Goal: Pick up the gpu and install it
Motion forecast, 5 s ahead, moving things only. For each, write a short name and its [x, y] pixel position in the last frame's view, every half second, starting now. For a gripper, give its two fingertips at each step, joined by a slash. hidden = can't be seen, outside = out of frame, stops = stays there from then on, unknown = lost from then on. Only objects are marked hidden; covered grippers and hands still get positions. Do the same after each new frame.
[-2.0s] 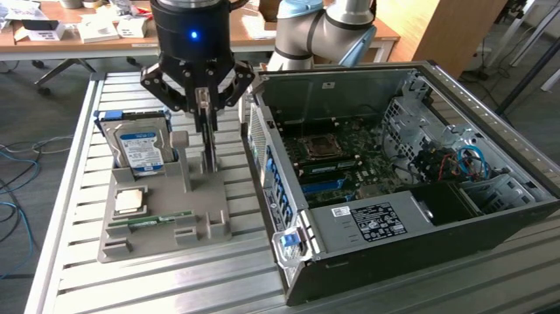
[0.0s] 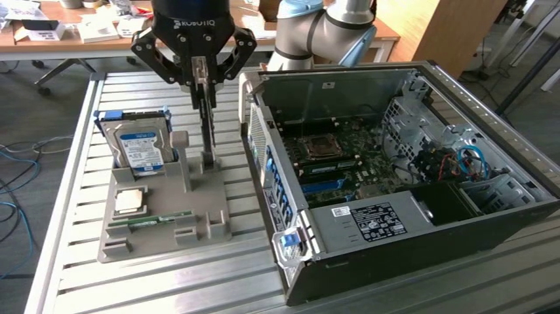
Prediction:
graphics card: [205, 111] [205, 110] [204, 108] [204, 107] [206, 106] [210, 106] [214, 105] [219, 104] [226, 104] [234, 103] [244, 102]
gripper: [211, 105]/[197, 106] [211, 105]/[197, 106] [210, 103]/[197, 104] [210, 102]/[197, 103] [210, 102]/[197, 103] [212, 102]/[199, 103] [217, 102]/[204, 103] [223, 101]/[210, 102] [230, 100]/[217, 101] [238, 100]/[226, 100] [247, 99]/[234, 100]

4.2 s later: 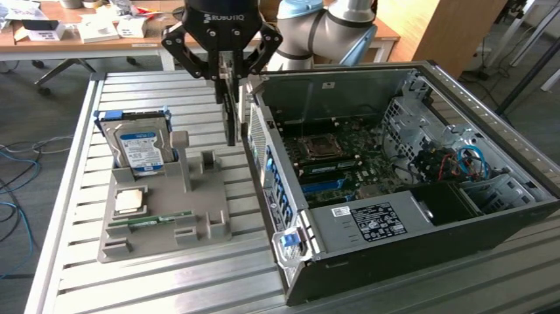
graphics card: [228, 104] [238, 103] [248, 102] [256, 101] [264, 101] [273, 100] [282, 99] [290, 98] [297, 97] [304, 96] [311, 96]
gripper: [233, 100]/[221, 101] [241, 99]/[229, 100] [250, 98]/[238, 99] [259, 98]/[246, 99] [267, 97]/[255, 98] [276, 96]/[264, 97] [284, 95]/[273, 96] [293, 94]/[281, 95] [301, 94]/[289, 95] [308, 93]/[297, 94] [316, 92]/[305, 93]

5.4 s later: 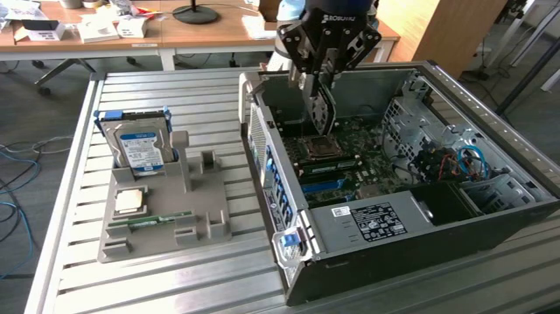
graphics card: [317, 95] [324, 94] [332, 94] [339, 93] [345, 92] [349, 92] [354, 91] [359, 91] [362, 91] stops
gripper: [322, 92]/[311, 92] [329, 91]/[319, 92] [337, 90]/[326, 91] [344, 90]/[333, 90] [351, 89]/[341, 90] [359, 88]/[349, 89] [366, 88]/[356, 88] [367, 87]/[357, 88] [367, 87]/[357, 88] [370, 87]/[360, 88] [372, 87]/[362, 88]

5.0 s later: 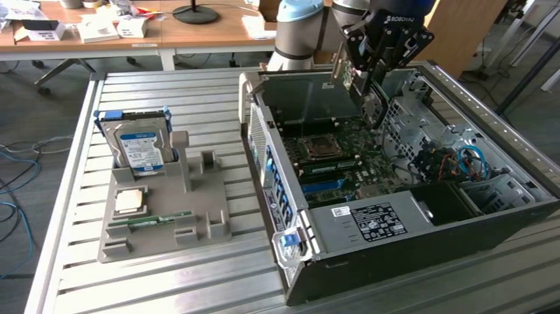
graphics card: [365, 90] [366, 90] [367, 89] [369, 89] [371, 89] [376, 88] [380, 89] [384, 88] [388, 87] [392, 87] [394, 86]
gripper: [372, 87]/[362, 88] [372, 87]/[362, 88] [372, 87]/[362, 88] [373, 87]/[364, 88] [379, 86]/[369, 87] [383, 86]/[374, 87] [387, 86]/[378, 86] [392, 85]/[382, 86] [396, 85]/[387, 85] [400, 84]/[390, 85] [403, 84]/[394, 85]

